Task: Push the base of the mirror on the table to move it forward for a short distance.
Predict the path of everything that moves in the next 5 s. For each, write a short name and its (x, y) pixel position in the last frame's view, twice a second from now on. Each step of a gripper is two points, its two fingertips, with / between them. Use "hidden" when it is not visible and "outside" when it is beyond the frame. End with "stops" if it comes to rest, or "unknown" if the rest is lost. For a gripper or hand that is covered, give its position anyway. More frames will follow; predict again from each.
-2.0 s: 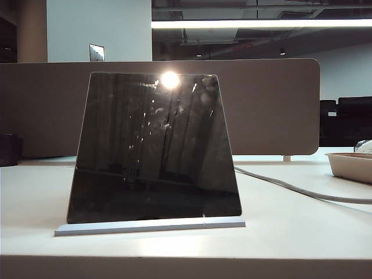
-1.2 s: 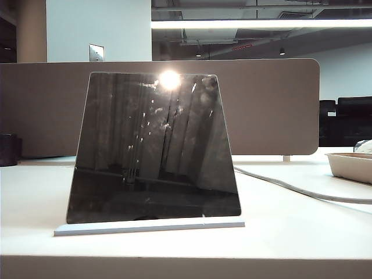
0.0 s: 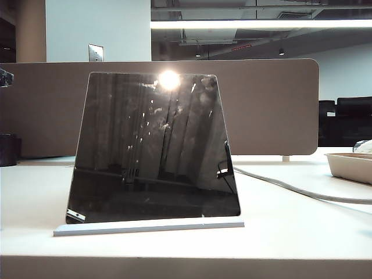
square mirror with silver base: (153, 155) (153, 155) (153, 155) (153, 155) (153, 155) (153, 155) (156, 153) (157, 149) (151, 145) (162, 143) (161, 142)
robot's right gripper: outside outside (185, 114)/(185, 114) (152, 199)/(152, 199) (149, 223)/(149, 223) (148, 230)/(148, 230) (153, 223)/(153, 223) (148, 210)/(148, 210) (136, 199)/(136, 199) (157, 190)/(157, 190) (147, 188)/(147, 188)

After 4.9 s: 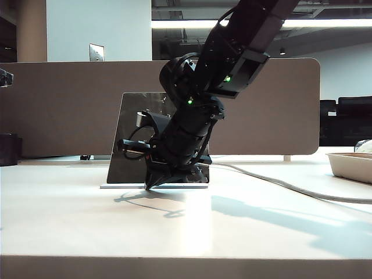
robot's left gripper: (13, 80)/(13, 80) (13, 80)/(13, 80) (13, 80)/(13, 80) (13, 80)/(13, 80) outside outside outside outside outside outside outside
robot's right gripper: (148, 188)/(148, 188) (155, 186)/(155, 186) (155, 185)/(155, 185) (151, 186)/(151, 186) (132, 112)/(132, 112) outside outside outside outside outside outside

